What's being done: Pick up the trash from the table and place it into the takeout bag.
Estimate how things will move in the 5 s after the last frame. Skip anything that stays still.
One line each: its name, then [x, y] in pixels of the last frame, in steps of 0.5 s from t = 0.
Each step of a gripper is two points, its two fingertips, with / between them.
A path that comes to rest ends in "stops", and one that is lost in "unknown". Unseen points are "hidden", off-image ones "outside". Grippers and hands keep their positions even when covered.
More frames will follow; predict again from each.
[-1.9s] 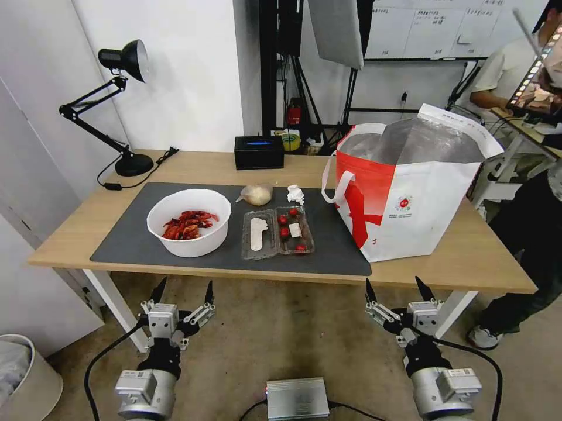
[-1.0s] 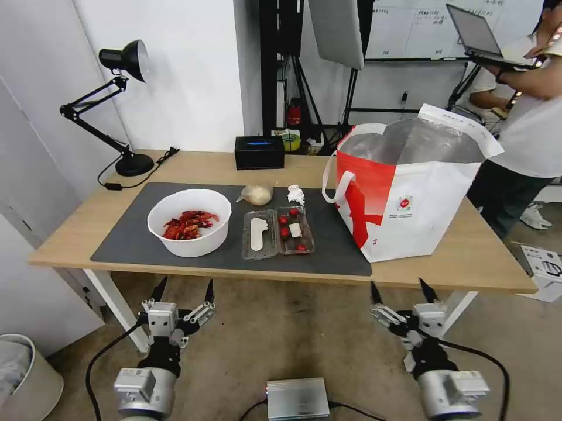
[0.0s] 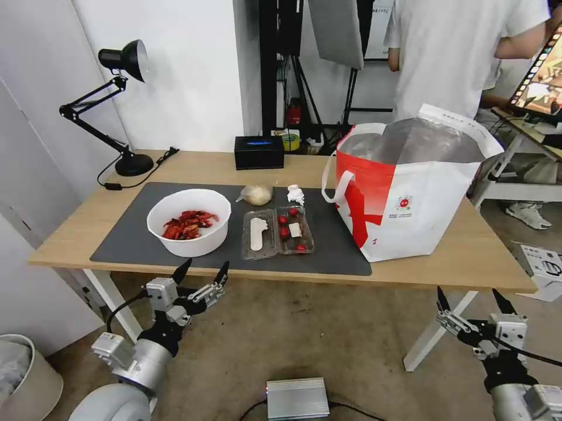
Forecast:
clear plastic tomato box: [278, 232] [278, 232] [278, 232] [278, 232] [278, 232] [278, 232] [278, 232] [278, 230] [282, 227] [289, 226] [293, 228]
robot's left gripper: [191, 262]/[229, 264] [203, 259]/[238, 258] [233, 271]/[258, 253] [252, 268]/[274, 244] [266, 265]/[286, 239] [270, 266]/[289, 239] [267, 263]/[286, 237] [261, 256]/[280, 231] [264, 244]/[285, 223] [269, 230]/[298, 218] [285, 222]/[318, 221]
robot's right gripper: [490, 292]/[438, 290] [490, 293]/[437, 291] [490, 297]/[438, 295] [492, 299]/[439, 297] [492, 301]/[440, 298] [494, 304]/[442, 300] [496, 305]/[444, 300] [494, 305]/[443, 301] [493, 306]/[441, 301] [487, 307]/[436, 302] [485, 307]/[435, 302]

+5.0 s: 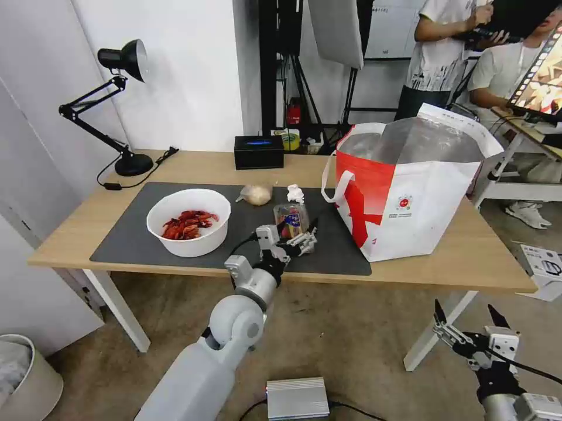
robot's left gripper: [285, 222]/[318, 221] [290, 218]/[310, 229] [305, 228]/[306, 229] [303, 239]/[303, 239] [302, 241]/[303, 241] [299, 242]/[299, 243] [299, 243]/[299, 243] [298, 242]/[298, 243] [295, 243]/[295, 243] [297, 245]/[297, 245] [291, 238]/[298, 244]
robot's right gripper: [485, 307]/[435, 302] [451, 286]/[410, 278] [407, 256]/[373, 246] [381, 247]/[352, 235] [360, 244]/[334, 230] [346, 228]/[323, 212] [324, 229]/[303, 211] [313, 232]/[293, 214] [305, 231]/[290, 217] [298, 228]/[295, 225] [296, 228]/[296, 228]

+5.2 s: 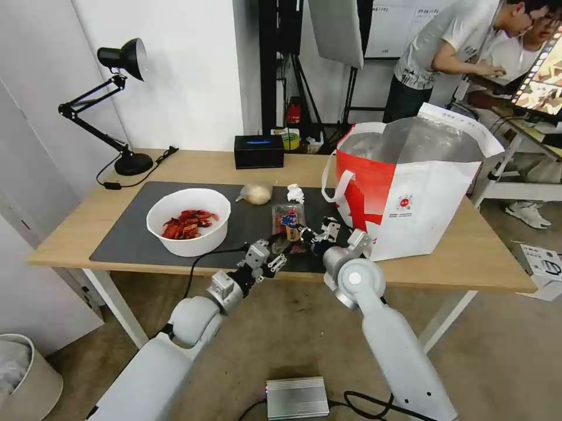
clear plastic tomato box: [290, 229] [293, 231] [304, 228] [321, 212] [358, 172] [406, 122] [444, 101] [435, 114] [420, 138] [413, 144] hidden
robot's left gripper: [281, 232]/[295, 243] [232, 225]/[265, 241] [196, 225]/[233, 236] [186, 227]/[223, 237] [178, 230]/[217, 239] [173, 231]/[212, 241] stops
robot's right gripper: [298, 226]/[297, 226] [301, 227]/[301, 227] [309, 220]/[309, 220] [328, 208]/[328, 208] [369, 165]/[369, 165] [422, 115]/[422, 115] [458, 95]/[458, 95] [443, 114]/[443, 114] [433, 134]/[433, 134] [431, 145]/[427, 130] [440, 138]/[429, 107]

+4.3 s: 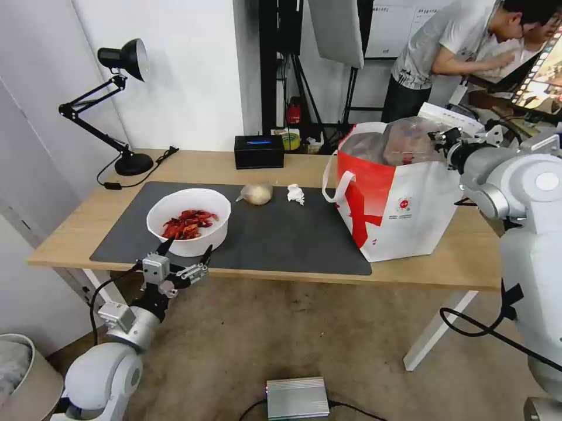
robot's left gripper: [173, 238]/[211, 247] [171, 235]/[210, 244] [171, 234]/[210, 243] [169, 233]/[208, 242] [162, 235]/[202, 243] [162, 244]/[201, 249] [164, 243]/[203, 249] [166, 244]/[205, 250] [166, 244]/[205, 250] [164, 248]/[202, 254] [165, 248]/[203, 255]
robot's right gripper: [431, 141]/[429, 134] [433, 146]/[426, 120] [447, 127]/[428, 99] [461, 114]/[430, 96] [462, 142]/[420, 136] [446, 195]/[400, 192] [427, 222]/[382, 224] [417, 248]/[373, 250] [402, 257]/[360, 260] [398, 260]/[357, 262] [397, 260]/[356, 263]

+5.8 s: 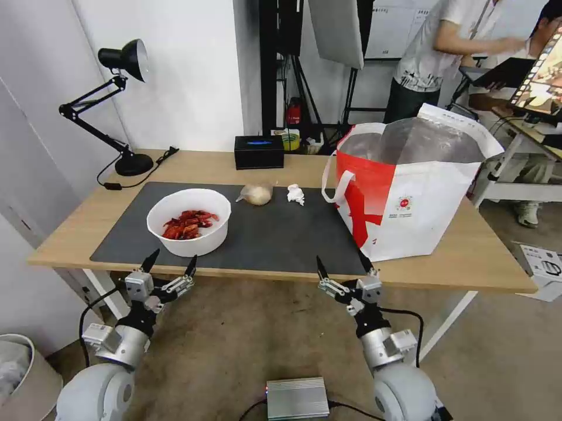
robot's right gripper: [356, 250]/[318, 258] [339, 234]/[303, 243] [316, 208]/[282, 214] [303, 181]/[270, 186] [307, 178]/[275, 180] [307, 178]/[276, 178] [314, 186]/[284, 184] [314, 195]/[286, 194] [310, 198]/[294, 197] [302, 196]/[302, 196] [301, 191]/[300, 191]

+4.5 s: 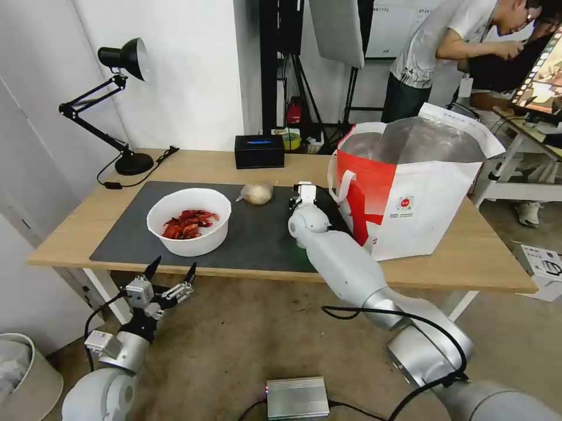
crumpled white tissue: hidden [299, 191] [296, 193] [311, 206] [346, 206] [396, 167] [442, 116] [464, 93] [456, 105] hidden hidden
robot's right gripper: [302, 196]/[302, 196] [301, 191]/[300, 191] [289, 190]/[289, 190] [306, 215]/[306, 215] [342, 212]/[342, 212] [385, 172]/[384, 172] [432, 116]/[432, 116] [453, 105]/[453, 105] [444, 114]/[444, 114] [444, 135]/[426, 132] [452, 132]/[414, 126]

